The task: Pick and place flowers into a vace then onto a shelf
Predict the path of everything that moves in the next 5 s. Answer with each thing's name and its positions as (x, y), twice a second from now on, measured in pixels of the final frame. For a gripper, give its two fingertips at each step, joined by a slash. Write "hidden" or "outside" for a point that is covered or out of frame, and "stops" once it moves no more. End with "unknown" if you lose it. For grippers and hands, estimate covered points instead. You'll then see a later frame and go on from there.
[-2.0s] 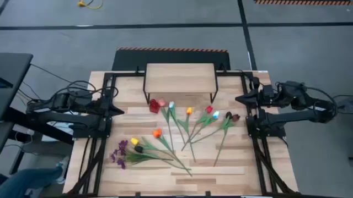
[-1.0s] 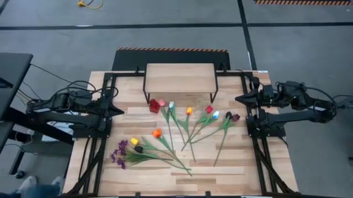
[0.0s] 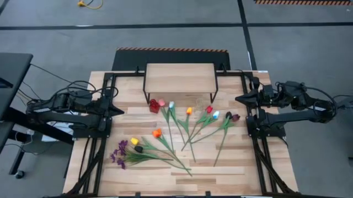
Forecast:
robot's left gripper: (125, 113)/(125, 113) (125, 113)/(125, 113) (129, 112)/(129, 112) (135, 123)/(135, 123) (135, 120)/(135, 120) (137, 114)/(137, 114) (138, 111)/(138, 111) (138, 110)/(138, 110) (138, 111)/(138, 111) (140, 122)/(140, 122) (144, 125)/(144, 125)
robot's right gripper: (234, 99)/(234, 99) (234, 99)/(234, 99) (234, 97)/(234, 97) (240, 94)/(240, 94) (221, 99)/(221, 99) (206, 123)/(206, 121) (195, 135)/(195, 132) (181, 140)/(182, 137) (181, 149)/(181, 146) (184, 146)/(185, 144) (181, 138)/(182, 136)

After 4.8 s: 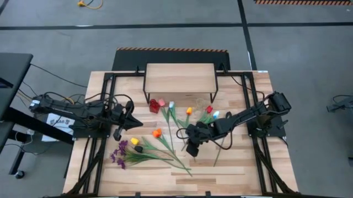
white tulip: (177, 123) (177, 123) (177, 123) (177, 123) (176, 122) (175, 122) (175, 122) (175, 121) (170, 117) (163, 112) (160, 111)
robot's right gripper: (186, 142)/(187, 140) (177, 133)/(179, 131) (177, 133)/(178, 130) (177, 133)/(178, 130) (177, 129)/(178, 127) (179, 130)/(180, 127) (180, 130)/(180, 130) (181, 127)/(181, 127) (180, 124)/(180, 124) (170, 119)/(170, 119) (166, 118)/(166, 118)

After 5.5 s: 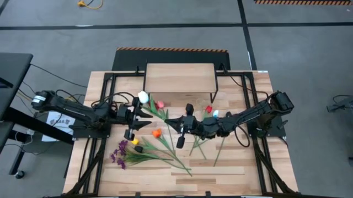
white tulip: (159, 113) (159, 113) (159, 114) (159, 115) (158, 115) (156, 114) (152, 108) (147, 101) (141, 93) (146, 94) (147, 97)
robot's left gripper: (153, 117)/(152, 121) (158, 116)/(157, 123) (162, 116)/(161, 123) (163, 116)/(162, 123) (163, 118)/(162, 122) (161, 117)/(161, 117) (151, 106)/(151, 106) (145, 95)/(145, 95) (146, 93)/(146, 93) (150, 94)/(150, 94) (149, 94)/(151, 97)

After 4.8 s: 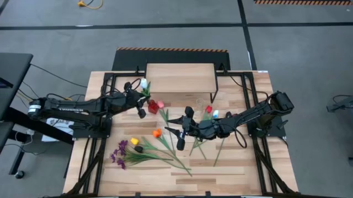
white tulip: (147, 94) (147, 100) (146, 103) (145, 103) stops
robot's left gripper: (150, 93)/(151, 95) (149, 96)/(152, 102) (147, 99)/(149, 104) (141, 99)/(143, 104) (139, 107)/(140, 112) (137, 115)/(137, 121) (136, 120)/(136, 126) (136, 122)/(135, 128) (136, 121)/(135, 127) (136, 121)/(136, 128) (138, 123)/(138, 129)
robot's right gripper: (165, 127)/(167, 122) (165, 128)/(167, 121) (165, 128)/(167, 121) (165, 128)/(167, 122) (169, 131)/(171, 124) (176, 134)/(178, 128) (187, 134)/(189, 129) (203, 129)/(206, 125) (206, 129)/(207, 124) (206, 131)/(207, 126) (207, 131)/(207, 128)

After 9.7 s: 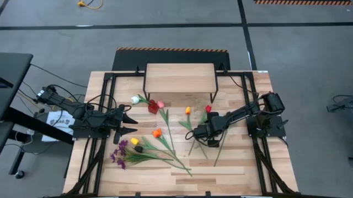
white tulip: (207, 131) (205, 131) (204, 132) (202, 132) (189, 127) (181, 128) (178, 127) stops
yellow-orange tulip: (192, 133) (189, 133) (186, 133) (183, 134) stops
robot's left gripper: (138, 123)/(138, 129) (138, 123)/(138, 130) (138, 124)/(138, 130) (140, 125)/(139, 131) (150, 129)/(149, 136) (159, 127)/(158, 134) (167, 130)/(166, 136) (174, 129)/(172, 134) stops
robot's right gripper: (212, 130)/(212, 129) (211, 129)/(211, 129) (210, 127)/(210, 127) (202, 124)/(202, 124) (190, 123)/(190, 123) (180, 127)/(180, 127) (178, 125)/(178, 125) stops

